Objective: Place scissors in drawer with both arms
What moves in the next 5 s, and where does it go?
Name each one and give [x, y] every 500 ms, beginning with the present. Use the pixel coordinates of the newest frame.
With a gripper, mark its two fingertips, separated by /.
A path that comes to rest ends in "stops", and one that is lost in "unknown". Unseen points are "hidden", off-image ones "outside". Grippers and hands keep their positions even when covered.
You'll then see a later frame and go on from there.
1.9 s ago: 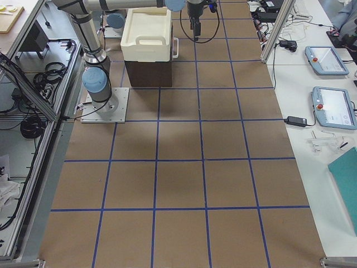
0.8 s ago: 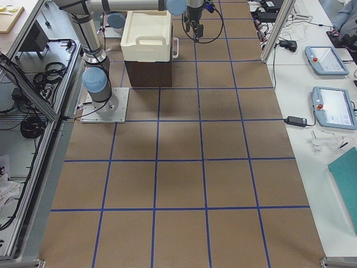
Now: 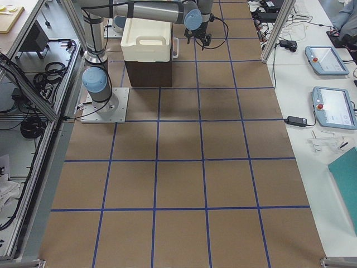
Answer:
robot's left gripper: outside outside outside outside/[198, 0] [210, 4]/[200, 4] [209, 8]/[199, 7] [208, 8]/[199, 8] [208, 9]/[200, 9] [206, 10]/[202, 10] [208, 9]/[204, 9] [211, 4]/[207, 4]
robot's right gripper: [189, 44]/[202, 50] [188, 45]/[201, 50] [184, 47]/[197, 53] [184, 47]/[197, 52] [185, 47]/[199, 51] [184, 48]/[198, 51] [187, 50]/[201, 51] [187, 49]/[201, 51] [181, 48]/[195, 51] [179, 46]/[193, 50] [177, 47]/[190, 51]

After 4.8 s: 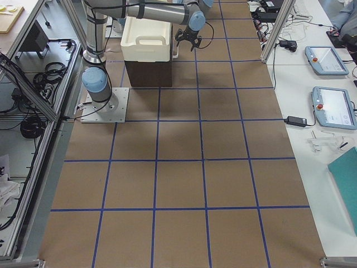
wooden drawer with white handle: [159, 51] [159, 51] [159, 51] [159, 51] [159, 51] [162, 51] [165, 51] [169, 51] [175, 51] [180, 51] [184, 51]
robot's left gripper: [210, 6]/[206, 6] [213, 1]/[209, 1] outside outside outside outside [213, 0]/[209, 0] [213, 1]/[209, 1] stops
robot's right gripper: [177, 46]/[190, 51] [176, 48]/[189, 52] [175, 49]/[188, 54] [175, 50]/[188, 55] [176, 51]/[188, 56] [179, 50]/[191, 54] [181, 51]/[194, 54] [186, 51]/[199, 54] [192, 51]/[205, 54] [198, 52]/[211, 54] [203, 52]/[217, 54]

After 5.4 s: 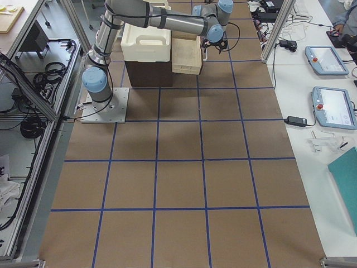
robot's left gripper: [211, 3]/[207, 3] [211, 4]/[207, 4] [211, 4]/[207, 4] [212, 6]/[208, 6] [212, 15]/[207, 14] [207, 22]/[202, 22] [199, 29]/[194, 28] [194, 35]/[189, 35] [194, 37]/[186, 36] [205, 21]/[190, 23] outside/[202, 5]
robot's right gripper: [205, 52]/[219, 53] [206, 52]/[219, 53] [206, 46]/[220, 47] [206, 40]/[221, 41] [194, 33]/[210, 36] [191, 31]/[206, 37] [193, 32]/[204, 41] [194, 34]/[201, 44] [196, 36]/[200, 47] stops

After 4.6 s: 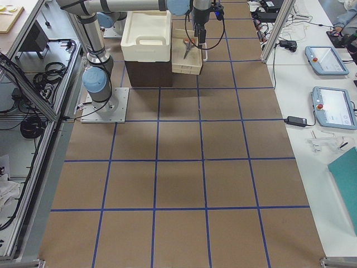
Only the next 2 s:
robot's left gripper: [206, 18]/[192, 21] outside/[204, 3] outside outside outside

